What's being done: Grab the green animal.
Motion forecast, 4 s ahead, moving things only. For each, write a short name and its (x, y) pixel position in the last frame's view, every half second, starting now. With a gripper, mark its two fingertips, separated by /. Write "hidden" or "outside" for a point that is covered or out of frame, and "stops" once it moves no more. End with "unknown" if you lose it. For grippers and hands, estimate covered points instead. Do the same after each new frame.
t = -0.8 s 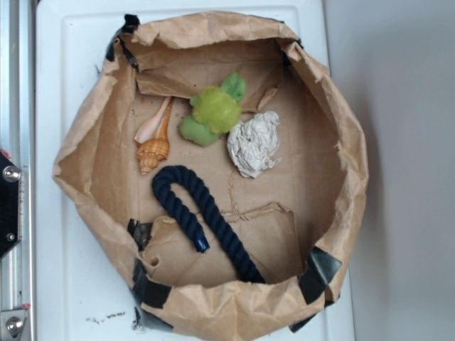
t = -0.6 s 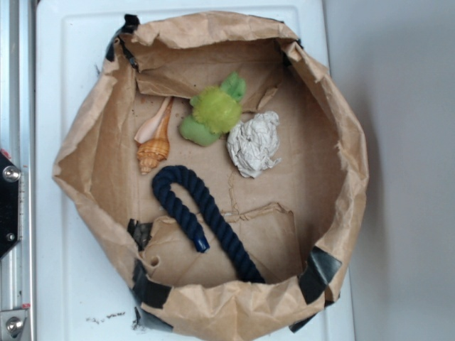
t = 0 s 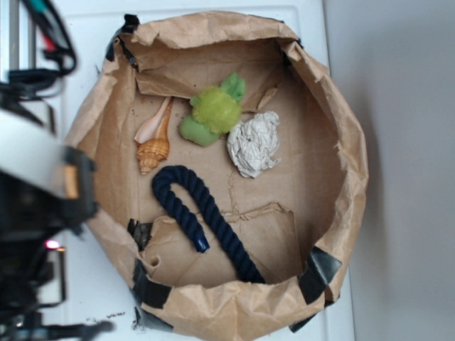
green plush animal: (213, 112) (213, 112) (213, 112) (213, 112) (213, 112) (213, 112) (222, 109) (207, 114) (192, 114)
crumpled white paper ball: (254, 143) (254, 143) (254, 143) (254, 143) (254, 143) (254, 143) (260, 134) (282, 134) (287, 135)
black robot gripper: (46, 167)/(50, 231) (153, 102)/(164, 158) (188, 96)/(201, 149) (224, 90)/(238, 140) (219, 90)/(236, 137) (210, 90)/(230, 135) (222, 91)/(240, 124) (206, 98)/(221, 126) (193, 95)/(208, 126)

